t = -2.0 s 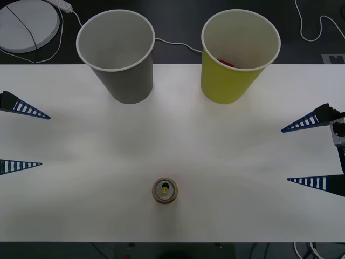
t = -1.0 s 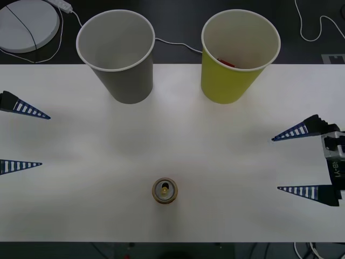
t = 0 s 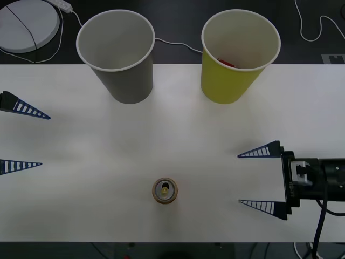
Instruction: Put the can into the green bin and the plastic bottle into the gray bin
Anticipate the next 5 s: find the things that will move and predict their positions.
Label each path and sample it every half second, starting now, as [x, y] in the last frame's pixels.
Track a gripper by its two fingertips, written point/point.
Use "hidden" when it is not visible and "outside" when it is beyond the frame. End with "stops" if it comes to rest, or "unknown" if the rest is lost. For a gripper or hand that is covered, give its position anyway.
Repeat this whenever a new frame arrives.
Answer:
gold and red Coca-Cola can: [165, 190] [165, 190] [165, 190] [165, 190] [165, 190] [165, 190] [163, 191] [167, 188] [175, 183] [194, 171] [231, 157]
robot's right gripper: [240, 201]/[238, 159] [221, 204]/[221, 165] [200, 208]/[201, 169] [181, 210]/[184, 172] [164, 213]/[168, 175] [153, 213]/[158, 175] [153, 203]/[155, 184] [154, 197]/[155, 187] [166, 191]/[167, 182] [186, 178]/[188, 169] [222, 163]/[225, 155]

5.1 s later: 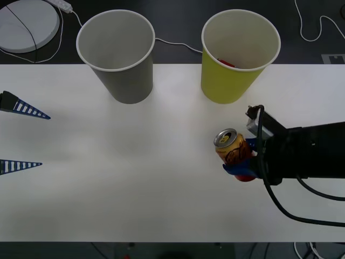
gold and red Coca-Cola can: [236, 155] [275, 124] [314, 92] [301, 44] [280, 24] [258, 23] [248, 29] [224, 65] hidden hidden hidden
robot's right gripper: [226, 161]/[230, 153] [266, 138]/[270, 130] [298, 100]/[302, 93] [283, 55]/[287, 49] [265, 35]/[270, 29] [245, 34]/[251, 29] [238, 37]/[249, 23] [237, 40]/[256, 14] [259, 42]/[271, 14] [274, 76]/[279, 39] [283, 125]/[279, 80]

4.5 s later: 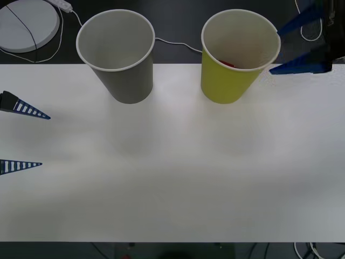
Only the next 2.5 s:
robot's right gripper: [273, 73]/[279, 37] [283, 122]/[279, 78] [290, 153]/[284, 107] [297, 173]/[292, 127] [297, 179]/[293, 133] [297, 176]/[294, 130]

